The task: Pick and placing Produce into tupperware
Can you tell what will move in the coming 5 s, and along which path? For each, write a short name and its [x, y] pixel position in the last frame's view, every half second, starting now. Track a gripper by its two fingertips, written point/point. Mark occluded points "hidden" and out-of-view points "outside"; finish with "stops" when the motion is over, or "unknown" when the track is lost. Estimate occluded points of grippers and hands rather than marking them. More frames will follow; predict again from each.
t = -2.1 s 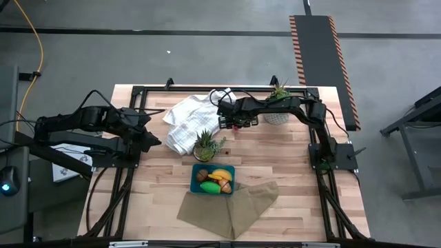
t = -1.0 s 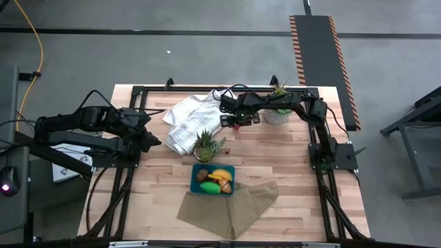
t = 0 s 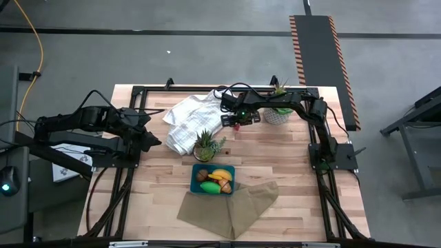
robot's right gripper: [234, 126]/[241, 125] [236, 128]/[243, 126] [237, 127]/[242, 127] [228, 123]/[233, 122] [206, 113]/[211, 110] [196, 137]/[200, 133] [199, 172]/[201, 166] [202, 189]/[205, 183] [205, 183]/[210, 178] [208, 178]/[213, 175] [207, 178]/[214, 174]

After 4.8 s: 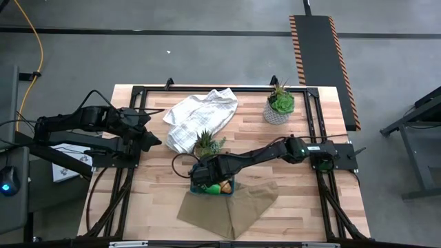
robot's left gripper: [158, 140]/[161, 143] [158, 138]/[161, 142] [159, 138]/[161, 142] [160, 135]/[163, 138] [163, 133]/[166, 135] stops
robot's right gripper: [209, 178]/[214, 174] [207, 178]/[215, 172] [212, 155]/[220, 147] [247, 136]/[256, 126] [248, 154]/[252, 145] [256, 150]/[258, 143] [248, 150]/[251, 143] [239, 153]/[242, 146] [232, 157]/[234, 150] [230, 156]/[232, 149] [229, 153]/[231, 146]

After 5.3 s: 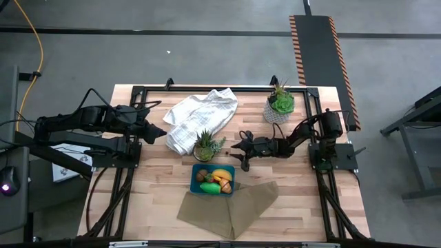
small dark red cherry: [227, 153] [227, 153] [227, 153] [227, 153] [227, 153] [225, 148] [224, 142] [224, 136] [229, 137] [230, 140] [232, 147]
robot's right gripper: [229, 154]/[231, 148] [226, 157]/[227, 150] [226, 157]/[227, 151] [226, 156]/[227, 151] [227, 155]/[227, 152] [225, 153]/[226, 152] [223, 144]/[224, 143] [224, 138]/[224, 136] [230, 139]/[230, 137] [231, 140]/[231, 138] [233, 149]/[233, 147]

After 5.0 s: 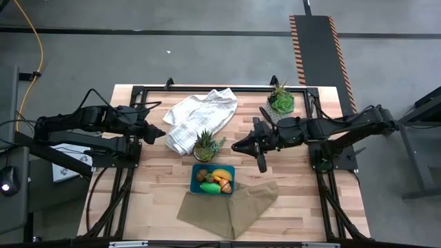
small dark red cherry: [232, 147] [216, 158] hidden hidden hidden hidden hidden hidden hidden hidden hidden
robot's left gripper: [162, 131]/[165, 133] [162, 131]/[165, 133] [157, 129]/[160, 131] [151, 127]/[153, 128] [148, 126]/[150, 127] [147, 125]/[149, 127] [148, 125]/[149, 127] [143, 124]/[143, 126] stops
robot's right gripper: [233, 149]/[233, 147] [217, 159]/[217, 157] [203, 172]/[204, 170] [206, 181]/[207, 180] [212, 179]/[213, 178] [213, 179]/[216, 175] [209, 185]/[212, 181] [197, 167]/[197, 167] [216, 167]/[216, 167] [236, 133]/[236, 133] [258, 143]/[258, 143]

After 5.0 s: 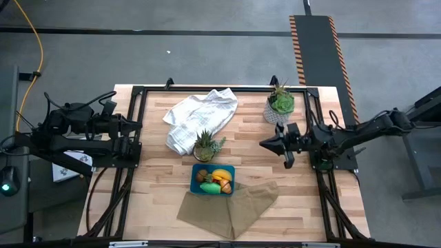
robot's right gripper: [258, 143]/[258, 143] [267, 148]/[267, 148] [273, 148]/[273, 148] [277, 147]/[277, 147] [281, 146]/[281, 146] [280, 147]/[280, 147] [279, 153]/[279, 153] stops

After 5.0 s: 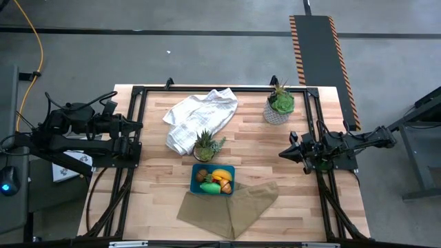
robot's left gripper: [143, 124]/[144, 126] [137, 104]/[133, 104] [152, 117]/[147, 118] [156, 119]/[152, 125] [165, 127]/[164, 135] [172, 133]/[171, 141] [174, 142]/[173, 149] [173, 147]/[172, 154] stops

